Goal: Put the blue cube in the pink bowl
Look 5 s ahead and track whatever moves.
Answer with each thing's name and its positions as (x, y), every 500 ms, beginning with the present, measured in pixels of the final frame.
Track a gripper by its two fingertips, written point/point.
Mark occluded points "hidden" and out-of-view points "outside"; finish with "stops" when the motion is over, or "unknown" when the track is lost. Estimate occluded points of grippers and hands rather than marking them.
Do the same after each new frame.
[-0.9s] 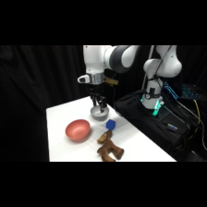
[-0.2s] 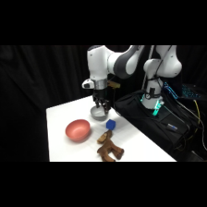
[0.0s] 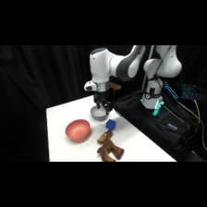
blue cube: (111, 125) (111, 125) (111, 125) (111, 125) (111, 125) (111, 125) (109, 124) (109, 124) (111, 125) (111, 122) (107, 117)
gripper: (98, 108)/(107, 114) (100, 113)/(110, 118) (102, 118)/(112, 122) (104, 121)/(113, 126) (107, 123)/(116, 128) (107, 123)/(117, 128) (107, 122)/(113, 126) (107, 123)/(112, 126) (110, 124)/(115, 127) (109, 120)/(114, 124) (105, 115)/(110, 118)

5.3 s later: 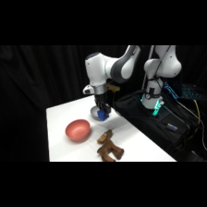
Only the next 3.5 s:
blue cube: (103, 115) (95, 113) (86, 112) (79, 114) (76, 119) (75, 122) (80, 126) (83, 128)
gripper: (102, 113)/(106, 116) (95, 110)/(99, 114) (85, 110)/(88, 114) (80, 111)/(82, 116) (77, 117)/(78, 122) (75, 120)/(76, 124) (75, 119)/(77, 127) (74, 115)/(75, 123)

